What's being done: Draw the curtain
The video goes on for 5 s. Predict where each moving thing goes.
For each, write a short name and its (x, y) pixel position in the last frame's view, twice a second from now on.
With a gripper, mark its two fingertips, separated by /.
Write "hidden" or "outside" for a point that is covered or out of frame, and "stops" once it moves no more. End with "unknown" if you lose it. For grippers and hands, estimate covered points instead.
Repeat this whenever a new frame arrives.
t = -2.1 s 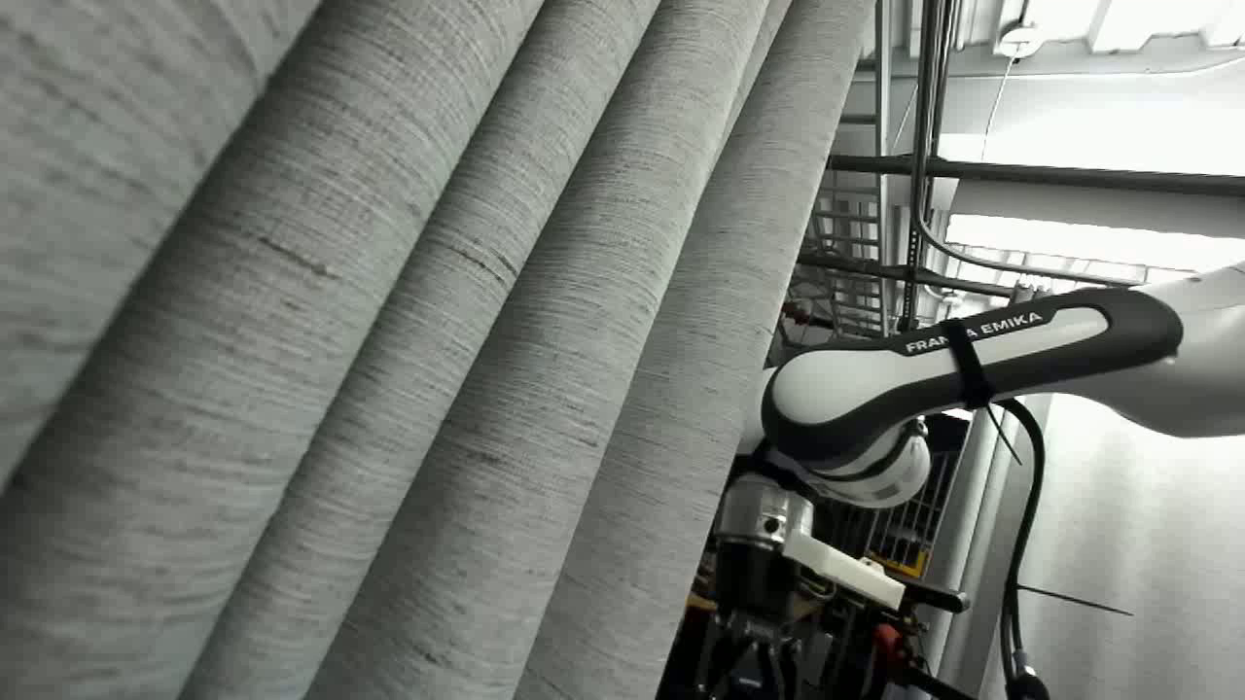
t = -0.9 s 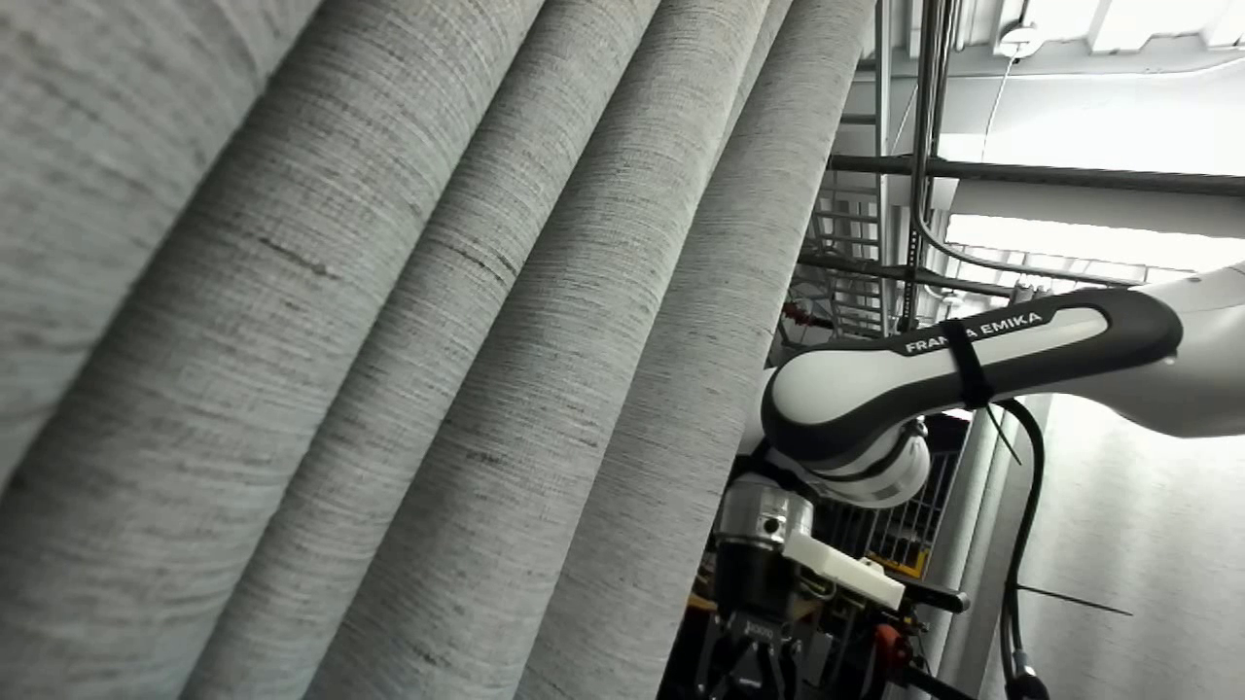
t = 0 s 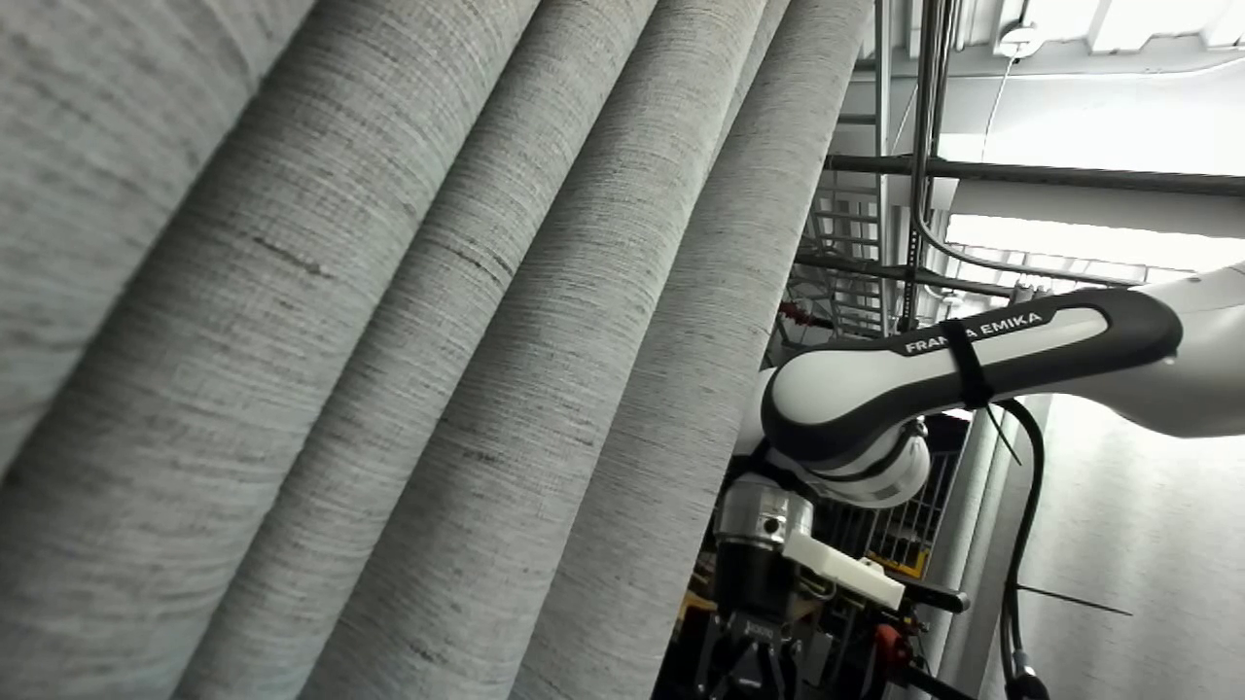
gripper: outside outside (723, 687)/(685, 687) (711, 605)/(700, 614) (641, 497)/(619, 500) (620, 435)/(586, 439) (624, 434)/(589, 434) (609, 431)/(595, 431) (611, 424)/(610, 424) (651, 439)/(651, 439) (734, 429)/(733, 429)

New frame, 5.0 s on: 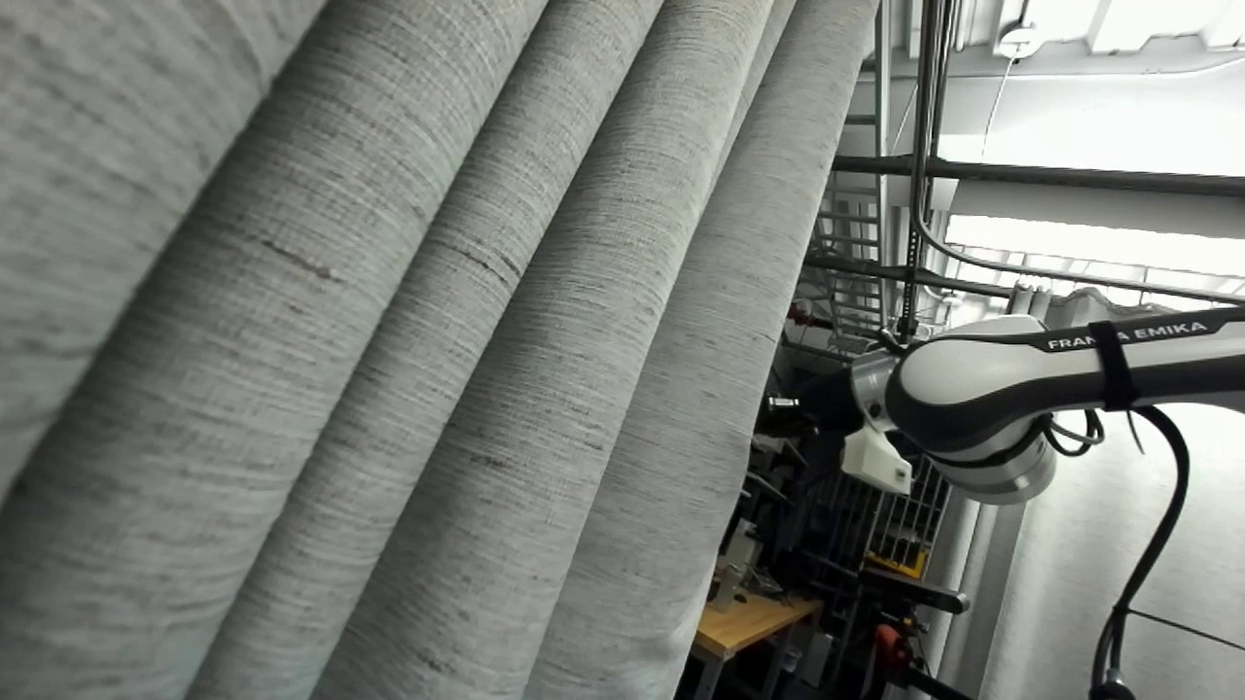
grey fabric curtain: (418, 340) (447, 342) (463, 344) (476, 344) (490, 346) (472, 346) (459, 343) (446, 340) (454, 341) (463, 342) (464, 342)
gripper: (734, 429)/(733, 429) (844, 424)/(843, 424) (876, 452)/(876, 451) (883, 485)/(882, 484) (930, 518)/(929, 517) (876, 486)/(875, 485) (814, 469)/(814, 468) (802, 503)/(802, 502) (833, 509)/(833, 508) (849, 510)/(848, 509) (847, 510)/(847, 509)

